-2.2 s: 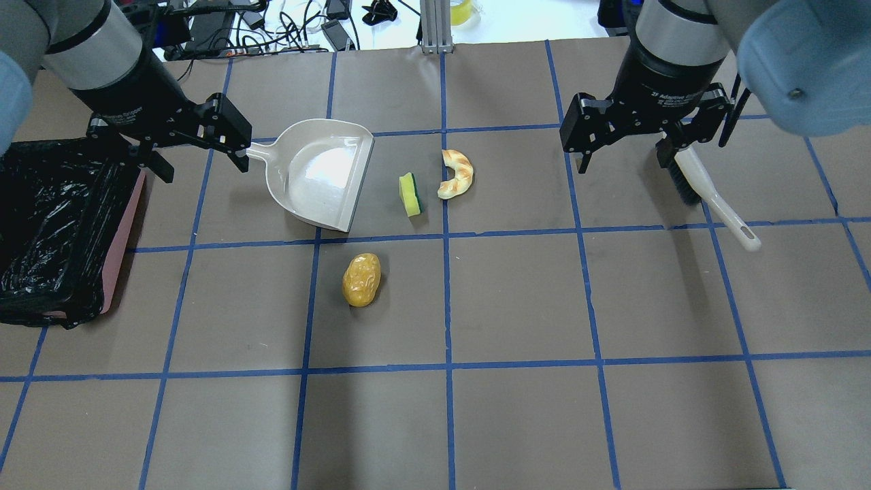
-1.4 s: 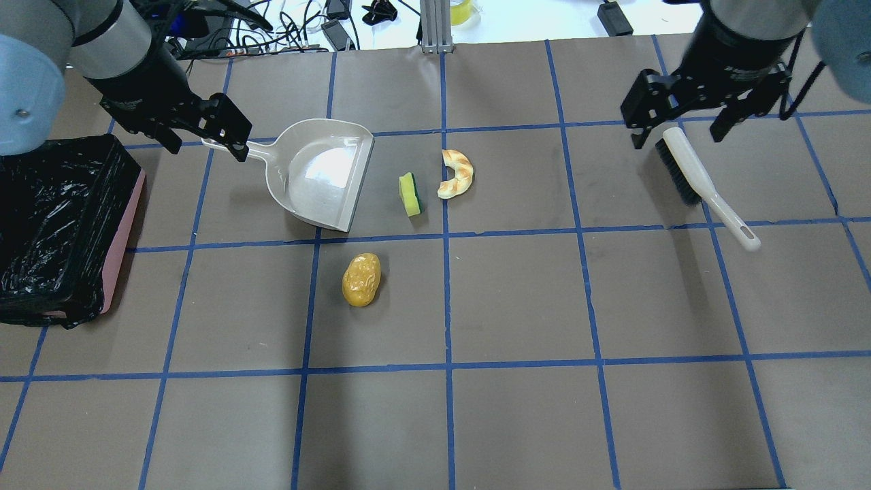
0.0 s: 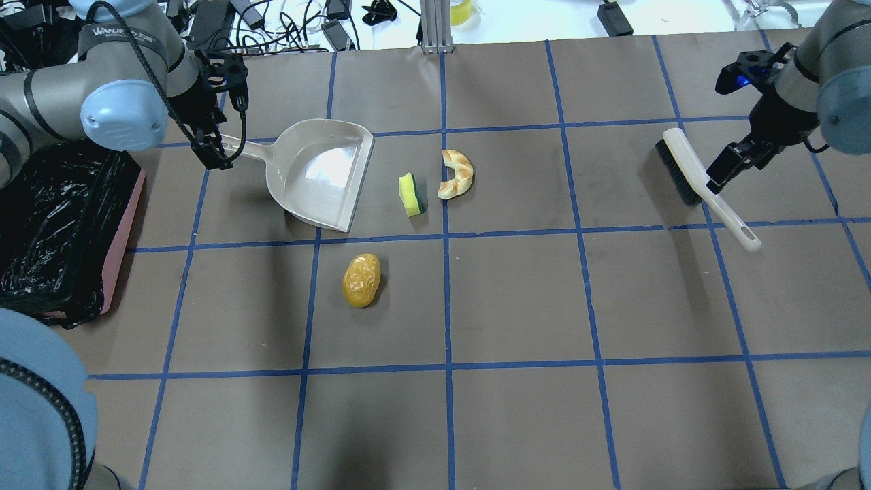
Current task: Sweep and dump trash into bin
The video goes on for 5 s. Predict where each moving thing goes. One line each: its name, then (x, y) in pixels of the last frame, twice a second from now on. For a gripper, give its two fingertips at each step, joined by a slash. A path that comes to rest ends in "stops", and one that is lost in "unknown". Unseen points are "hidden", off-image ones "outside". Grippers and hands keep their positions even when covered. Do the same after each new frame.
white brush with black bristles: (700, 181) (700, 181) (700, 181) (696, 183) (690, 175) (651, 163) (579, 168) (523, 180) (488, 187) (449, 191) (408, 194)
yellow-green sponge: (410, 195) (410, 195) (410, 195) (410, 195) (410, 195) (410, 195) (410, 195) (410, 195) (410, 195) (400, 192) (390, 189)
robot's left gripper: (222, 127)/(229, 168) (237, 123)/(236, 165) (247, 136)/(244, 175) (256, 141)/(253, 179) (265, 152)/(262, 188) (272, 161)/(270, 186) (275, 176)/(275, 180) stops
robot's right gripper: (713, 188)/(754, 166) (721, 211)/(761, 193) (717, 231)/(756, 214) (722, 231)/(743, 222) (725, 226)/(737, 221) (673, 209)/(687, 206) (584, 215)/(598, 214) (521, 229)/(535, 230) (484, 235)/(498, 235) (452, 245)/(466, 247) (405, 239)/(419, 244)

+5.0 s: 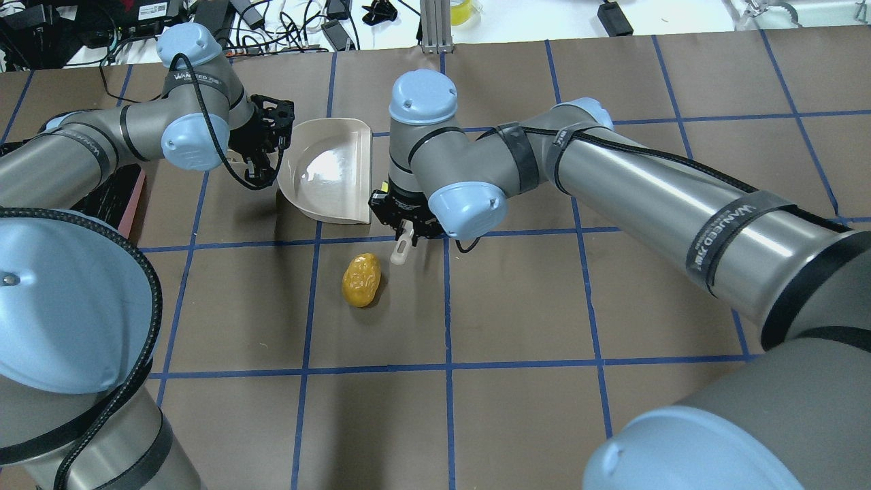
white brush with black bristles: (406, 195) (365, 189) (347, 178) (333, 174) (317, 187) (313, 206) (326, 222) (353, 204) (380, 186) (406, 169) (411, 184)
yellow-green sponge: (389, 189) (320, 158) hidden hidden hidden hidden hidden hidden hidden (340, 142) (340, 142)
robot's right gripper: (402, 238)/(415, 243) (350, 227)/(362, 234) (318, 214)/(331, 221) (297, 204)/(308, 214) (278, 211)/(289, 221) (264, 232)/(275, 242) (290, 254)/(303, 263) (337, 258)/(351, 262) (389, 231)/(403, 231) (419, 219)/(433, 217) (419, 237)/(433, 236)

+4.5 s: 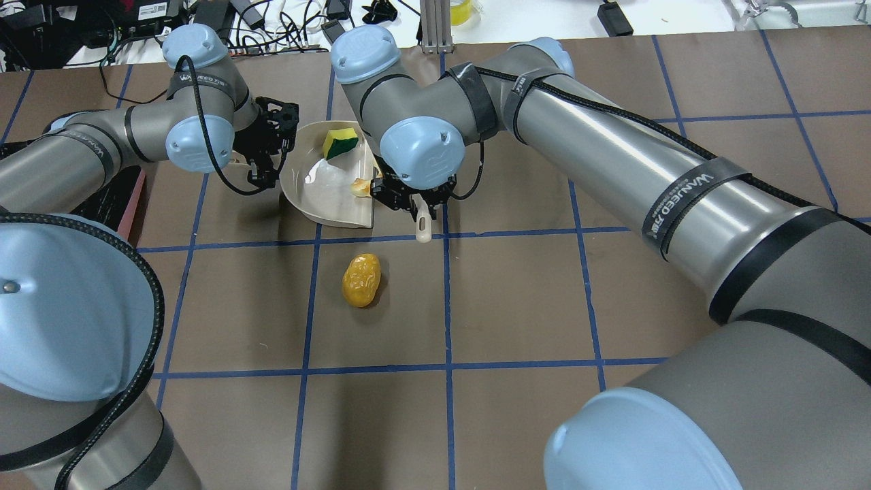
beige dustpan: (320, 170) (320, 170) (320, 170) (320, 170) (320, 170) (311, 173) (289, 190) (262, 212) (257, 250) (263, 263) (268, 271)
white brush with black bristles: (406, 169) (410, 183) (387, 193) (361, 201) (344, 197) (364, 174) (378, 202) (385, 255) (375, 303) (358, 314) (335, 317)
yellow-green sponge: (340, 142) (340, 142) hidden hidden hidden (331, 144) (313, 158) (287, 178) (284, 214) hidden hidden
croissant: (372, 176) (372, 176) hidden hidden hidden (333, 180) (316, 194) (290, 216) (288, 253) hidden hidden
robot's left gripper: (280, 179)/(280, 183) (280, 179)/(280, 183) (281, 179)/(280, 183) (280, 179)/(280, 183) (280, 180)/(280, 183) (275, 178)/(275, 182) (245, 180)/(244, 183) (219, 209)/(218, 213) (219, 254)/(218, 258) (227, 276)/(226, 280) (227, 275)/(227, 279)
robot's right gripper: (418, 218)/(433, 217) (420, 236)/(434, 235) (398, 252)/(412, 253) (360, 254)/(374, 256) (335, 243)/(348, 246) (370, 223)/(385, 224) (402, 248)/(418, 250) (391, 295)/(406, 299) (358, 339)/(373, 344) (348, 366)/(363, 371) (310, 352)/(324, 357)

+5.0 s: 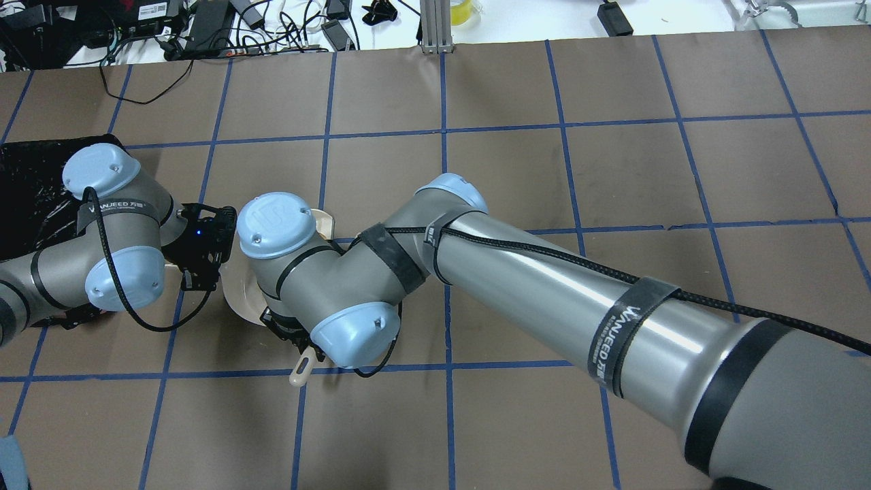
white brush with black bristles: (332, 316) (313, 312) (300, 308) (302, 306) (315, 294) (336, 278) (354, 263) (358, 250) (347, 244) (321, 255) (293, 270)
robot's right gripper: (307, 351)/(321, 356) (280, 343)/(295, 349) (263, 341)/(278, 347) (271, 345)/(286, 351) (301, 349)/(316, 353) (331, 335)/(346, 334) (362, 308)/(376, 305) (365, 295)/(379, 292) (348, 287)/(362, 285) (320, 303)/(334, 301) (290, 314)/(305, 314)

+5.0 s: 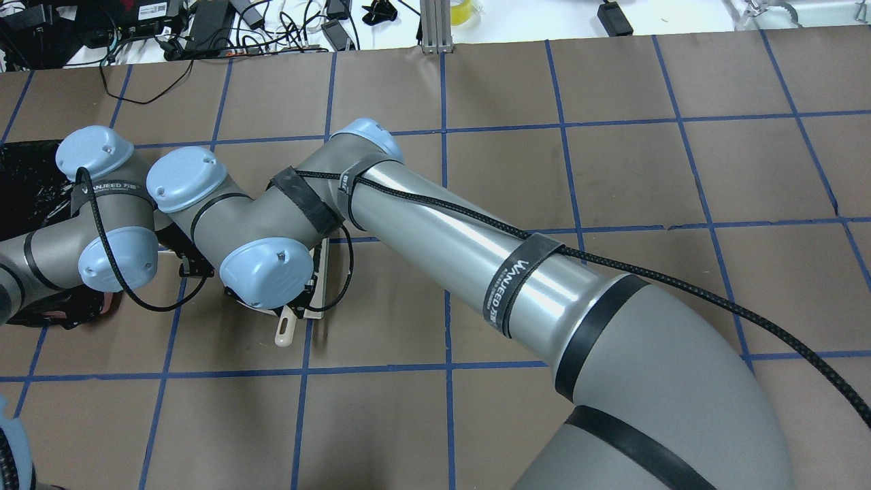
beige dustpan: (261, 256) (261, 256) (261, 252) (260, 248) (260, 243) (191, 210) (105, 171) (27, 182) (2, 228) hidden hidden
white brush with black bristles: (291, 271) (291, 276) (320, 256) (352, 232) (384, 209) (480, 171) (591, 129) (658, 129) (681, 146) (690, 153) (695, 156)
yellow-green sponge: hidden hidden hidden hidden (274, 208) (199, 177) (107, 139) hidden hidden hidden (15, 201)
croissant: hidden hidden hidden hidden (260, 248) (192, 221) (107, 189) hidden hidden hidden (54, 228)
yellow potato: hidden hidden hidden hidden (297, 230) (226, 194) (138, 150) (33, 163) hidden hidden hidden
robot's left gripper: (225, 262)/(224, 267) (226, 261)/(225, 266) (231, 259)/(231, 264) (234, 258)/(233, 262) (231, 255)/(231, 259) (187, 243)/(187, 248) (74, 205)/(75, 210) outside outside outside outside
robot's right gripper: (288, 315)/(303, 315) (284, 326)/(299, 326) (307, 322)/(321, 321) (328, 314)/(342, 311) (374, 276)/(389, 272) (466, 223)/(483, 221) (590, 181)/(608, 181) (669, 174)/(685, 173) (691, 194)/(706, 193) (707, 201)/(722, 200) (706, 203)/(720, 203)

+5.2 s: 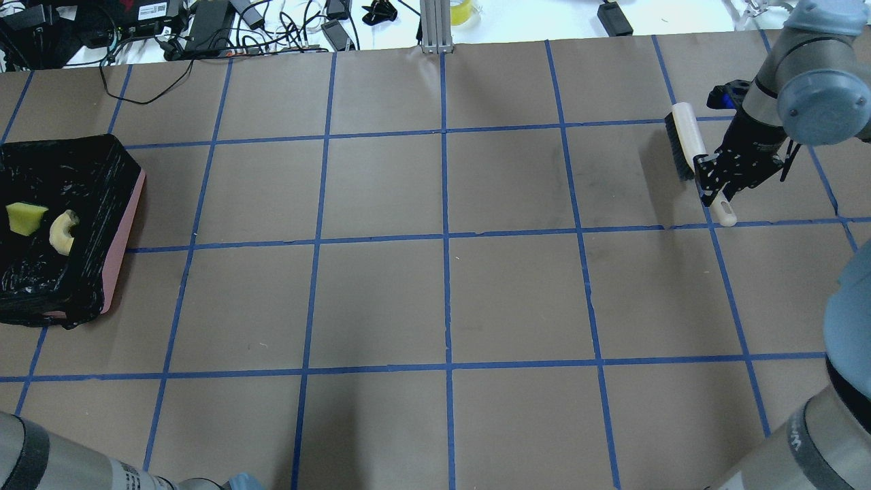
beige dustpan: hidden (4, 151) (82, 116) (220, 117) (284, 145) (300, 160) (305, 168) stops
robot's left gripper: outside outside (52, 111)/(51, 116) (183, 125)/(183, 130) (250, 152)/(249, 156) (264, 167)/(263, 170) (266, 171)/(265, 176) (265, 156)/(259, 185) (246, 136)/(246, 167) (205, 116)/(224, 148) (171, 128)/(220, 148)
robot's right gripper: (706, 204)/(720, 204) (704, 210)/(718, 210) (703, 212)/(718, 211) (693, 206)/(739, 205) (704, 192)/(758, 191) (698, 161)/(761, 161) (633, 157)/(701, 153) (604, 162)/(673, 159) (589, 162)/(656, 161) (593, 162)/(661, 161) (597, 163)/(666, 161)

